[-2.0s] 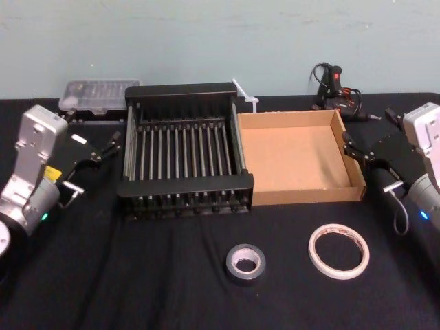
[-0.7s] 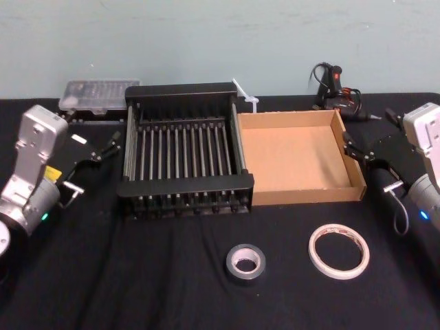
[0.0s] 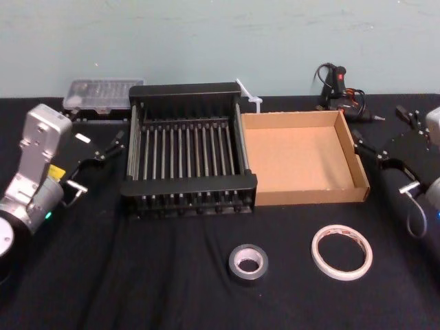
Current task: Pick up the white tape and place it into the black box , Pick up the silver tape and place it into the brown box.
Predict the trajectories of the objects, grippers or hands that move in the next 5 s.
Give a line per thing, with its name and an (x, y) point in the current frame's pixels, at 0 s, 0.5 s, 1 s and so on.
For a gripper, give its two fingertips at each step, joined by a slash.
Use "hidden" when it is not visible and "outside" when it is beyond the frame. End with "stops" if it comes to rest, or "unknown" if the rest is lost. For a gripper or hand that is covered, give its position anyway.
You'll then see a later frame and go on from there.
robot's right gripper: (355, 131)/(396, 110) (361, 157)/(401, 134) (353, 203)/(389, 181) (347, 229)/(380, 208) (339, 238)/(370, 217) (336, 242)/(367, 221) (335, 243)/(366, 222) (335, 243)/(366, 222) (335, 243)/(366, 223) (338, 240)/(362, 224) (347, 235)/(356, 230)

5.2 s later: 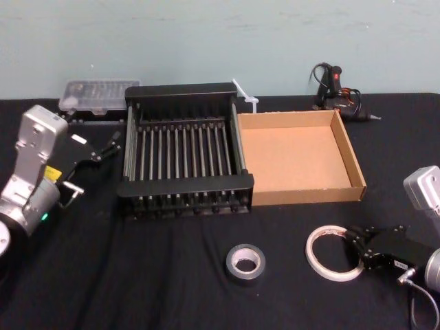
white tape roll: (335, 254) (333, 243) (331, 232) (329, 221) (304, 193) (278, 165) (252, 146) (230, 142) (219, 138) (213, 144) (208, 159)
robot's right gripper: (350, 234)/(355, 231) (351, 234)/(354, 232) (349, 229)/(353, 227) (346, 202)/(349, 199) (328, 161)/(331, 159) (297, 133)/(300, 130) (262, 126)/(265, 123) (241, 121)/(244, 118) (227, 118)/(230, 115) (227, 116)/(230, 113) (221, 120)/(233, 108)

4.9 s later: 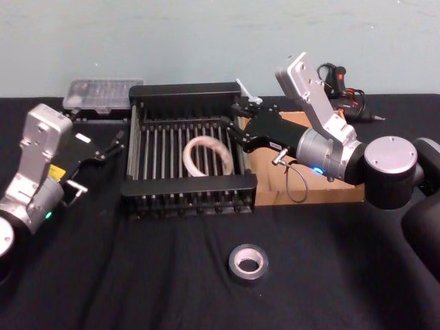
robot's right gripper: (223, 118)/(231, 110) (215, 125)/(237, 104) (219, 122)/(248, 96) (243, 131)/(274, 103) (268, 178)/(296, 146) (259, 233)/(280, 197) (248, 249)/(268, 214) (241, 253)/(261, 220) (239, 258)/(259, 225) stops

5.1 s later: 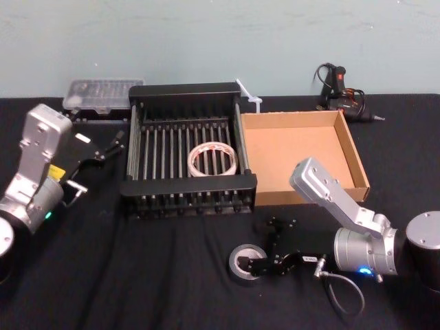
silver tape roll: (246, 264) (247, 261) (259, 242) (270, 223) (286, 194) (303, 160) (306, 149) (304, 158) (304, 164) stops
robot's right gripper: (239, 259)/(256, 228) (243, 251)/(252, 235) (247, 246)/(251, 239) (256, 229)/(259, 223) (291, 178)/(296, 173) (309, 146)/(315, 142) (314, 138)/(320, 135) (308, 140)/(322, 133) (301, 144)/(329, 129) (328, 122)/(368, 105) (353, 143)/(397, 128)

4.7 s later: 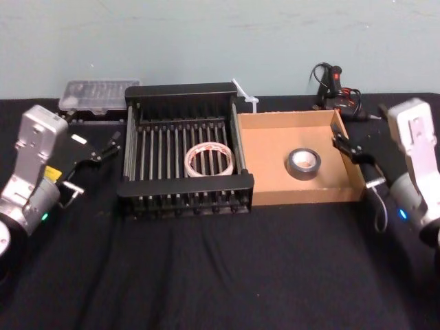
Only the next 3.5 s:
robot's right gripper: (341, 125)/(383, 109) (353, 144)/(397, 129) stops

